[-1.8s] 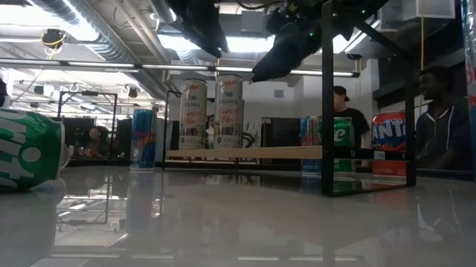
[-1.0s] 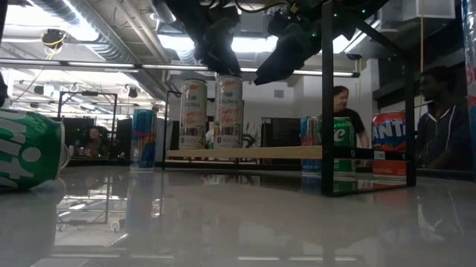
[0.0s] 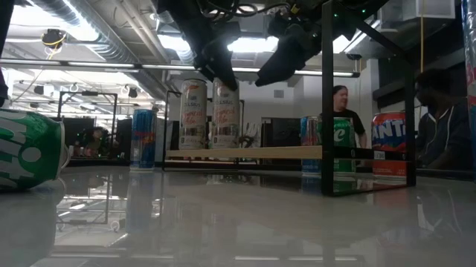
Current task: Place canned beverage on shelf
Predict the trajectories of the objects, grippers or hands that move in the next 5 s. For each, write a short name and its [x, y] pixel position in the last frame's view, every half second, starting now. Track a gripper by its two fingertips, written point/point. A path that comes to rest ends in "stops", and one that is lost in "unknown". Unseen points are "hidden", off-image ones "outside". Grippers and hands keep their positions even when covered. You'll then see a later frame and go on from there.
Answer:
white Celsius can: [225, 113] [224, 113] [220, 115] stops
robot's left gripper: [226, 90]/[234, 89] [226, 90]/[232, 90] [220, 94]/[227, 94] [217, 95]/[225, 96] [216, 95]/[225, 96] [216, 95]/[225, 96] [216, 95]/[225, 96] [216, 95]/[225, 96] [216, 95]/[225, 96] [215, 95]/[227, 96] [219, 90]/[231, 91]
robot's right gripper: [258, 76]/[257, 85] [258, 76]/[257, 86] [258, 77]/[257, 86] [258, 77]/[257, 86] [258, 77]/[257, 86] [258, 77]/[257, 86] [258, 77]/[257, 86] [258, 77]/[257, 86] [258, 77]/[257, 86] [259, 79]/[259, 86] [263, 74]/[265, 80]

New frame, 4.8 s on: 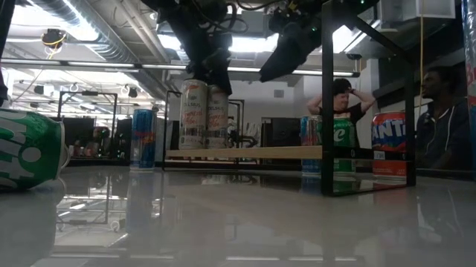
blue Red Bull can: [312, 147] [312, 147] [312, 147] [312, 147] [312, 147] [312, 147] [308, 145] [301, 136] [297, 120] [293, 105] [296, 105]
robot's left gripper: [218, 93]/[230, 93] [225, 85]/[238, 85] [231, 79]/[245, 78] [231, 80]/[245, 78] [231, 80]/[245, 78] [231, 80]/[245, 78] [231, 79]/[245, 78] [232, 79]/[246, 77] [240, 74]/[253, 71] [250, 65]/[261, 61] [254, 61]/[264, 56]
robot's right gripper: [260, 75]/[262, 82] [275, 69]/[279, 73] [298, 83]/[308, 87] [299, 108]/[311, 110] [301, 121]/[314, 122] [304, 127]/[318, 126] [303, 132]/[312, 132] [288, 115]/[294, 116] [280, 84]/[279, 91] [285, 79]/[278, 86] [295, 87]/[285, 94]

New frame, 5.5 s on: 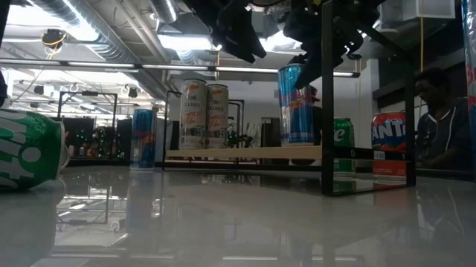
blue Red Bull can: [296, 105] [295, 107] [295, 107] [295, 107] [295, 107] [295, 107] [294, 107] [286, 107] [266, 108] [246, 110] [240, 111]
robot's left gripper: [254, 61]/[264, 56] [256, 60]/[265, 54] [270, 47]/[277, 34] [286, 44]/[296, 28] [294, 74]/[305, 64] [295, 88]/[307, 79] [294, 89]/[305, 81] [295, 88]/[302, 84] [271, 81]/[277, 77] [252, 90]/[258, 86] [241, 89]/[248, 86]
robot's right gripper: [295, 87]/[285, 94] [297, 85]/[283, 96] [301, 67]/[287, 78] [313, 47]/[299, 58] stops

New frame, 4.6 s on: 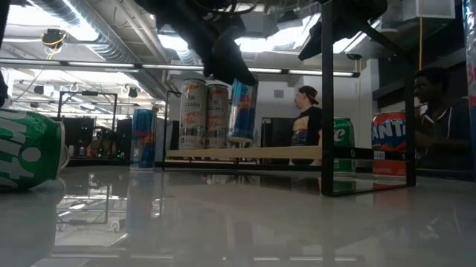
robot's left gripper: [246, 87]/[252, 83] [239, 91]/[246, 89] [237, 93]/[244, 91] [237, 93]/[245, 91] [237, 93]/[245, 91] [236, 93]/[246, 90] [236, 85]/[247, 81] [220, 44]/[228, 37] [151, 71]/[162, 69] [132, 101]/[149, 101] [137, 113]/[155, 112]

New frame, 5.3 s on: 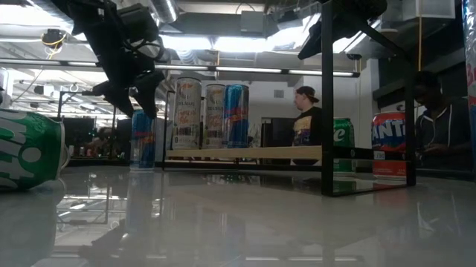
blue Red Bull can: [143, 140] [143, 140] [143, 140] [142, 140] [141, 134] [148, 115] [166, 101] [182, 105] [199, 109] [202, 111] [202, 112]
robot's left gripper: [136, 118]/[154, 117] [136, 118]/[155, 116] [135, 119]/[155, 116] [138, 124]/[152, 123] [139, 117]/[150, 116] [143, 105]/[149, 97] [172, 72]/[173, 57] [200, 71]/[201, 59] [204, 94]/[206, 87] stops

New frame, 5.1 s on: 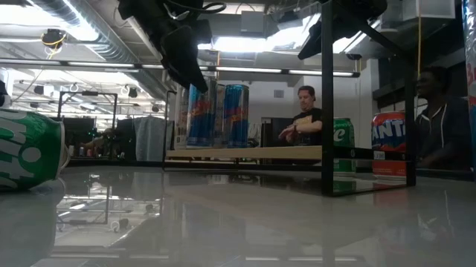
robot's left gripper: [203, 96]/[206, 91] [206, 95]/[208, 89] [206, 94]/[209, 89] [206, 95]/[209, 90] [205, 94]/[209, 89] [205, 91]/[209, 84] [205, 63]/[206, 47] [194, 79]/[190, 66] [194, 100]/[193, 95] [203, 96]/[203, 90] [174, 97]/[181, 84]

